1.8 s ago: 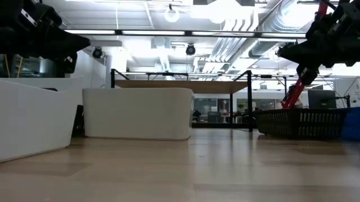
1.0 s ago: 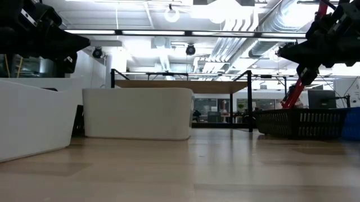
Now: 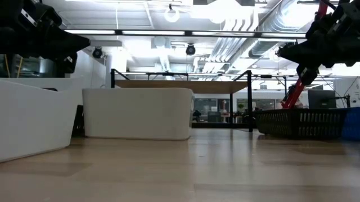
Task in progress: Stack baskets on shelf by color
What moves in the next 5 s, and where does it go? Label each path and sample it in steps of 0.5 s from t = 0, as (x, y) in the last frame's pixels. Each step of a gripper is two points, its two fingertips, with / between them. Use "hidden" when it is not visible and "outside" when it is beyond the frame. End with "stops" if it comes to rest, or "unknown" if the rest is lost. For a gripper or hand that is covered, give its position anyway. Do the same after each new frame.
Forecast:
robot's left gripper: (90, 42)/(90, 42) (90, 42)/(90, 42) (90, 42)/(90, 42) (90, 42)/(90, 42) (86, 3)/(86, 3) outside (119, 18)/(119, 18) (120, 5)/(120, 5) outside (120, 52)/(123, 47) (109, 94)/(120, 89)
robot's right gripper: (281, 55)/(281, 55) (281, 55)/(281, 55) (281, 55)/(281, 55) (281, 55)/(281, 55) (280, 27)/(280, 27) outside outside outside outside outside outside

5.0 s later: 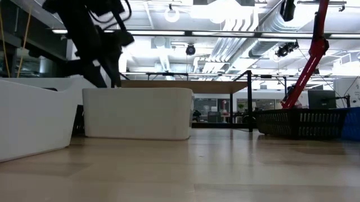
white plastic basket: (138, 114) (138, 114) (148, 99) (156, 52) (148, 20) (146, 35) (145, 47) (145, 54) (145, 61) stops
robot's left gripper: (109, 94)/(120, 89) (115, 108)/(126, 104) (120, 108)/(121, 107) (143, 46)/(143, 46) (118, 31)/(118, 31) (122, 53)/(122, 53) (113, 60)/(113, 60) (111, 63)/(111, 63) (109, 62)/(113, 60) (112, 60)/(118, 55) (113, 58)/(120, 53)

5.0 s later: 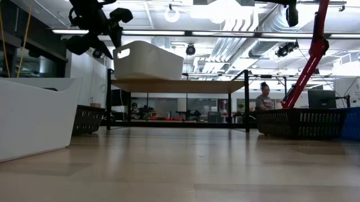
white plastic basket: (147, 61) (147, 61) (147, 61) (147, 61) (141, 62) (137, 64) stops
robot's left gripper: (113, 58)/(120, 53) (107, 45)/(114, 39) outside outside outside outside (125, 30)/(125, 30) (138, 64)/(138, 64) (143, 66)/(143, 66) (144, 6)/(144, 6) outside
robot's right gripper: outside outside outside (188, 57)/(188, 57) (170, 69)/(170, 69) (177, 58)/(177, 58) (208, 43)/(208, 43) (235, 20)/(235, 20) (238, 7)/(238, 7) outside outside

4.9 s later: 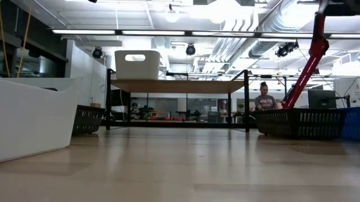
white plastic basket: hidden hidden hidden hidden hidden (145, 13) (147, 33) (147, 38) (140, 49) stops
robot's right gripper: outside outside outside (309, 36)/(308, 37) outside (163, 17)/(163, 17) (166, 37)/(166, 37) (166, 37)/(166, 37) (164, 36)/(168, 38) (172, 23)/(176, 25) outside

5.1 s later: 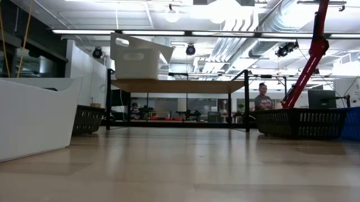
white plastic basket: (141, 50) (141, 50) (139, 49) (142, 50) (142, 50) (141, 48) (140, 39) (139, 34) (138, 42) (139, 49) (139, 58)
robot's left gripper: outside (134, 42)/(142, 40) (132, 49)/(141, 48) (130, 45)/(139, 44) (129, 56)/(138, 56) (131, 53)/(132, 53) (133, 34)/(133, 33) (128, 53)/(128, 53) (127, 56)/(127, 56) (126, 57)/(128, 56) (126, 49)/(134, 46)

